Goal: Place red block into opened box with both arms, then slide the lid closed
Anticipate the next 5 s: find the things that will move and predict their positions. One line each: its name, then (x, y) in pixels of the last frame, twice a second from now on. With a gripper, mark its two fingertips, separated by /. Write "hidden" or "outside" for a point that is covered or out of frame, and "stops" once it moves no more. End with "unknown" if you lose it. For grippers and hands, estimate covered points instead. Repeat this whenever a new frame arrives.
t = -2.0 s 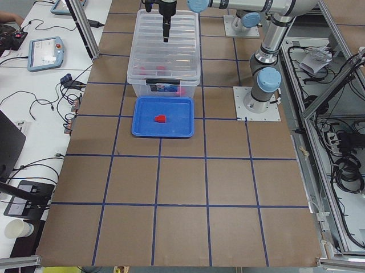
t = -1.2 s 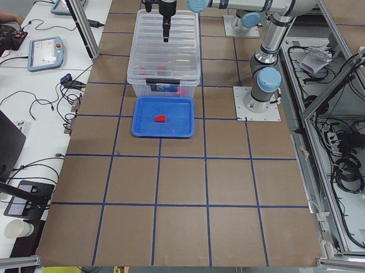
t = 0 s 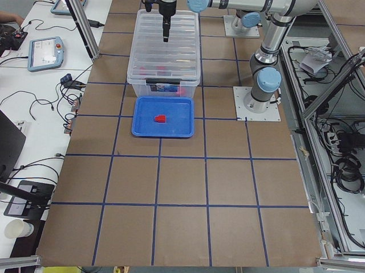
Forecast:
clear ribbed plastic lid: (165, 44) (165, 43) (165, 43) (166, 37) (166, 30) (167, 22) stops
robot's left gripper: (166, 42)/(166, 31) (166, 42)/(166, 31) (166, 42)/(166, 31) (166, 42)/(167, 31) (165, 43)/(166, 31) (165, 47)/(165, 36) (166, 57)/(167, 46) (165, 79)/(166, 67) (162, 102)/(166, 88) (161, 115)/(165, 102) (163, 125)/(164, 111)
robot's right gripper: (162, 10)/(162, 2) (164, 14)/(164, 6) (167, 15)/(166, 6) (168, 11)/(167, 2) (167, 5)/outside outside outside outside outside outside outside

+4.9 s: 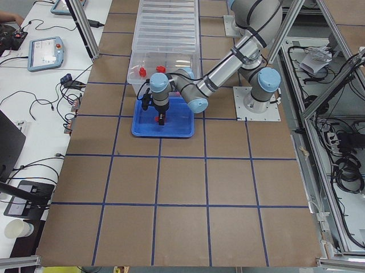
red block: (160, 119) (160, 119) (156, 107) (151, 93) (151, 84) (155, 79) (160, 75) hidden hidden hidden hidden
robot's left gripper: (163, 124)/(164, 111) (164, 126)/(164, 114) (156, 117)/(157, 112) (150, 93)/(151, 88) (157, 69)/(157, 64) (160, 70)/(161, 66) (163, 76)/(163, 72) (164, 82)/(165, 77) (163, 82)/(163, 75) (161, 69)/(161, 61) (162, 47)/(162, 36)

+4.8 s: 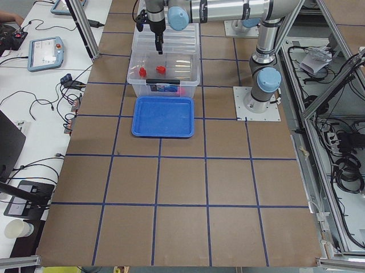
clear ribbed plastic lid: (167, 20) (167, 20) (167, 20) (167, 21) (167, 22) (167, 24) (167, 30) (166, 36) (166, 41) stops
robot's left gripper: (161, 56)/(161, 47) (163, 39)/(164, 27) (168, 38)/(168, 27) (171, 44)/(172, 33) (173, 47)/(174, 36) (174, 48)/(174, 36) (171, 48)/(172, 36) (171, 47)/(171, 35) (171, 47)/(171, 36) stops
robot's right gripper: outside outside outside outside outside outside (171, 4)/outside (170, 8)/(170, 1) (169, 11)/(169, 4) (167, 3)/outside outside

